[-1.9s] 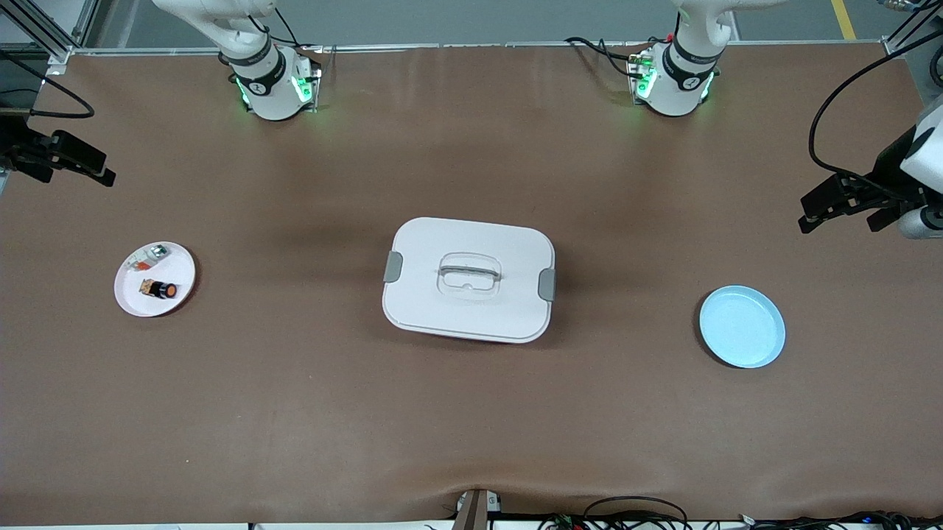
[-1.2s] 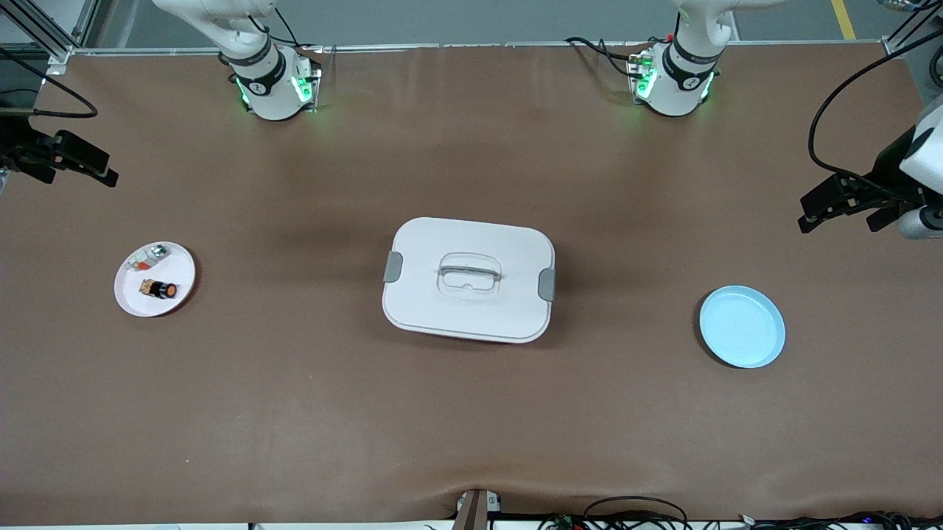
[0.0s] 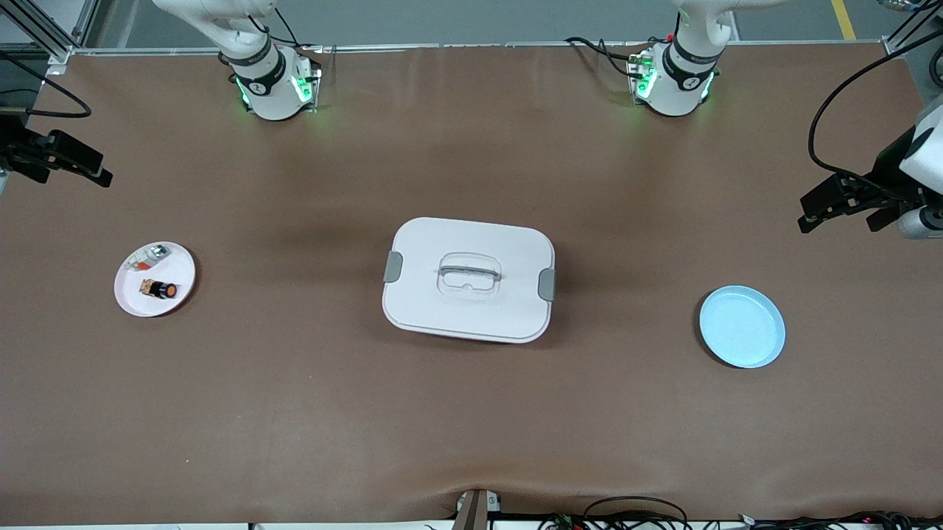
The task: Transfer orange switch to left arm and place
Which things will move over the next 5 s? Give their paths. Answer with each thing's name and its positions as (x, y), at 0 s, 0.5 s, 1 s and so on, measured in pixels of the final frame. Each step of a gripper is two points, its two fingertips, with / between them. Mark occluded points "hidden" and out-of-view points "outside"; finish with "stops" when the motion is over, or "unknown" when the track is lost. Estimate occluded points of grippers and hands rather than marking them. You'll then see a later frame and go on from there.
robot's right gripper: (49, 177)/(107, 181) (31, 177)/(88, 183) (37, 207)/(92, 214) (38, 216)/(89, 224) (71, 235)/(114, 245) (107, 252)/(146, 261) (114, 262)/(150, 270) (133, 278)/(168, 283) (137, 284)/(172, 287) stops

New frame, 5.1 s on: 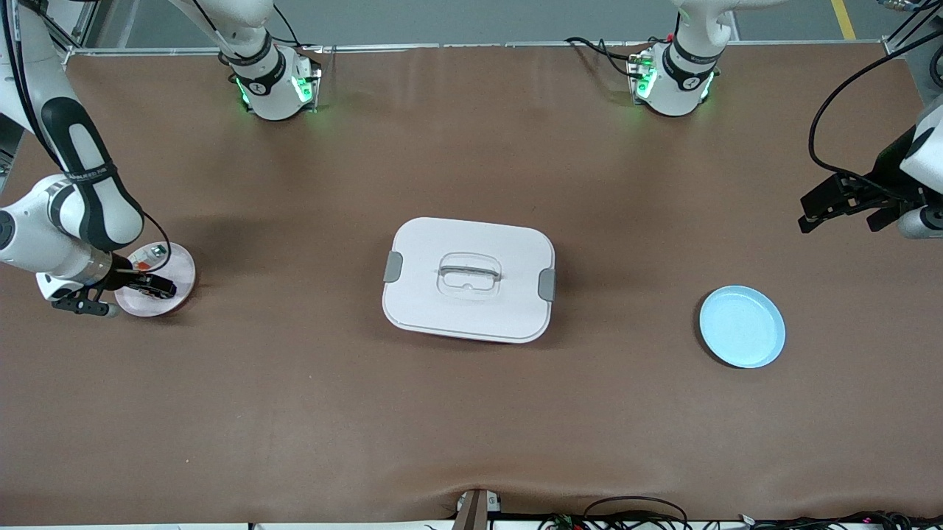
orange and black switch: (159, 290) (159, 290) (158, 286) (152, 272) (187, 257) (254, 244) (324, 230) (370, 224) (389, 228) (400, 241) (410, 250)
robot's left gripper: (804, 228)/(867, 226) (804, 228)/(867, 226) (805, 228)/(868, 226) (805, 228)/(867, 226) (777, 216)/(834, 221) (712, 196)/(759, 212) (660, 214)/(698, 232) (577, 221)/(614, 242) (500, 227)/(538, 249) (455, 234)/(491, 253) (434, 244)/(472, 263)
robot's right gripper: (137, 285)/(170, 290) (143, 287)/(170, 291) (145, 283)/(170, 287) (129, 264)/(155, 271) (171, 249)/(195, 262) (250, 232)/(273, 253) (324, 216)/(344, 243) (374, 205)/(390, 236) (386, 213)/(397, 247) (403, 229)/(410, 266) (413, 240)/(418, 279)

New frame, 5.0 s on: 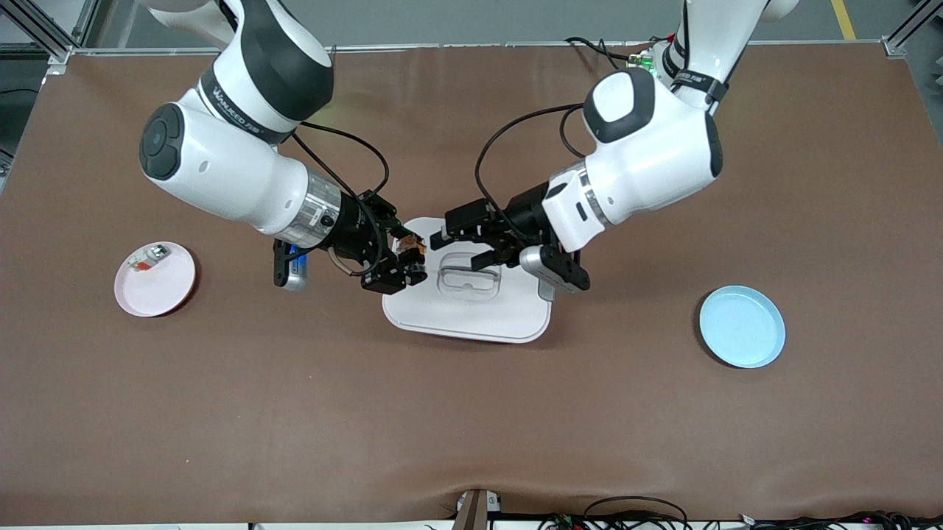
orange and black switch: (411, 250) (417, 262) (418, 269) (421, 275) (425, 281) (429, 286) (450, 287) (475, 287) (504, 285) (571, 269) (634, 262)
robot's left gripper: (432, 244)/(469, 264) (417, 264)/(455, 282) (414, 273)/(452, 289) (414, 275)/(452, 291) (418, 283)/(435, 291) (419, 285)/(433, 292) (421, 288)/(436, 295) (435, 291)/(450, 299) (491, 274)/(506, 283) (558, 254)/(577, 262) (624, 254)/(644, 260)
robot's right gripper: (414, 241)/(419, 279) (423, 248)/(426, 289) (420, 253)/(421, 295) (429, 263)/(429, 305) (437, 265)/(437, 307) (437, 265)/(437, 309) (422, 256)/(426, 311) (331, 248)/(351, 297) (208, 252)/(244, 284) (89, 253)/(133, 268) (57, 234)/(106, 243)

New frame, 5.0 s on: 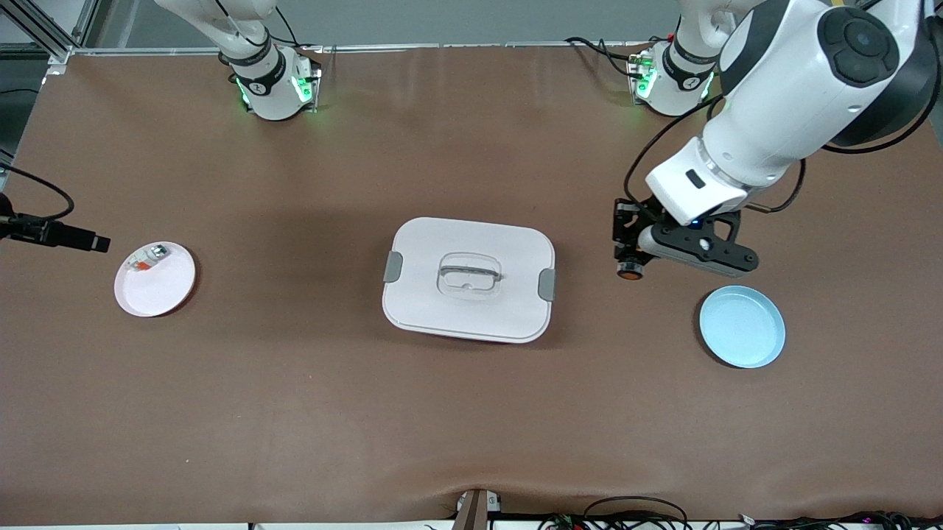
orange and black switch: (629, 262) (694, 258) (743, 253) (791, 248) (810, 245) (821, 252) (824, 276) (802, 297) (783, 306) (773, 313) (764, 318)
robot's left gripper: (619, 254)/(640, 260) (683, 250)/(705, 254) (744, 244)/(765, 245) (786, 243)/(806, 242) (797, 250)/(813, 240) (809, 259)/(820, 244) (823, 284)/(830, 266) (799, 308)/(802, 291) (784, 316)/(786, 299) (776, 321)/(777, 305) (768, 329)/(769, 313)
robot's right gripper: (57, 234)/(106, 244) (68, 219)/(119, 225) (71, 218)/(123, 221) (60, 217)/(114, 221) (57, 217)/(111, 221) (51, 216)/(105, 221) (36, 204)/(92, 209) (43, 203)/(99, 207) (49, 204)/(106, 207) (39, 204)/(97, 207) (45, 199)/(101, 206)

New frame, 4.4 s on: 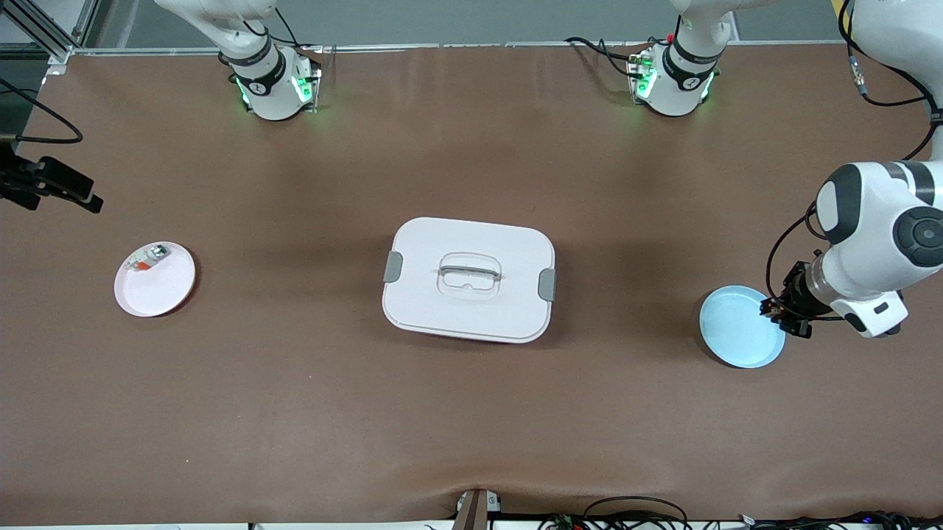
orange and black switch: (775, 312) (766, 317) (757, 322) (748, 325) stops
robot's left gripper: (777, 321)/(778, 305) (773, 327)/(774, 312) (754, 332)/(754, 318) (748, 335)/(748, 320) (745, 334)/(746, 320) (745, 333)/(746, 319) (746, 333)/(747, 319) (747, 339)/(748, 313) (749, 347)/(751, 309) (756, 350)/(758, 311) (757, 346)/(764, 306)
robot's right gripper: (39, 204)/(98, 207) (41, 201)/(98, 207) (48, 197)/(104, 204) (39, 177)/(97, 184) (48, 170)/(107, 176) (56, 166)/(115, 171) stops

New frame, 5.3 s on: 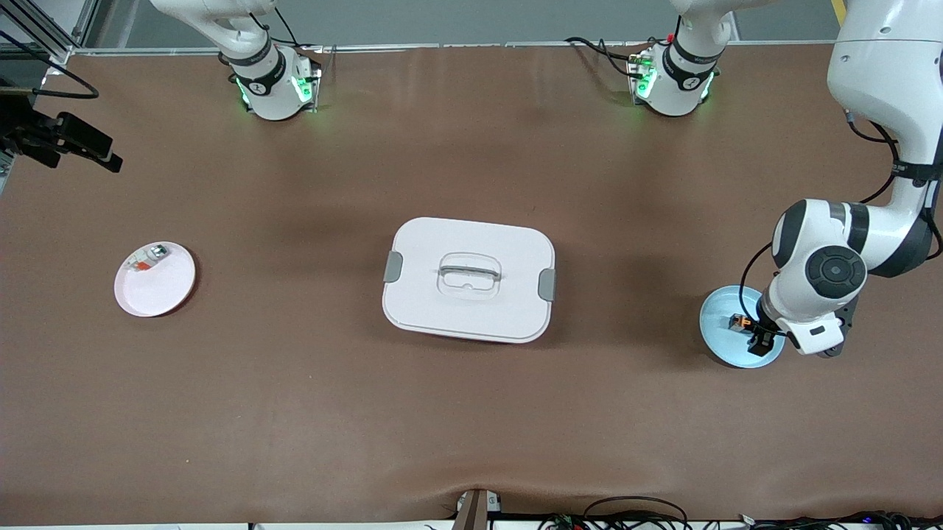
robot's left gripper: (753, 342)/(767, 305) (734, 336)/(763, 308) (724, 335)/(759, 315) (718, 332)/(759, 322) (716, 330)/(760, 328) (731, 336)/(777, 334) (750, 317)/(800, 313) (766, 282)/(818, 276) (777, 250)/(832, 244) (786, 241)/(842, 235) (788, 242)/(844, 236)
robot's right gripper: (60, 162)/(118, 166) (59, 163)/(117, 167) (57, 164)/(114, 168) (55, 164)/(112, 169) (51, 167)/(109, 172) (50, 168)/(107, 173) (44, 168)/(103, 174) stops

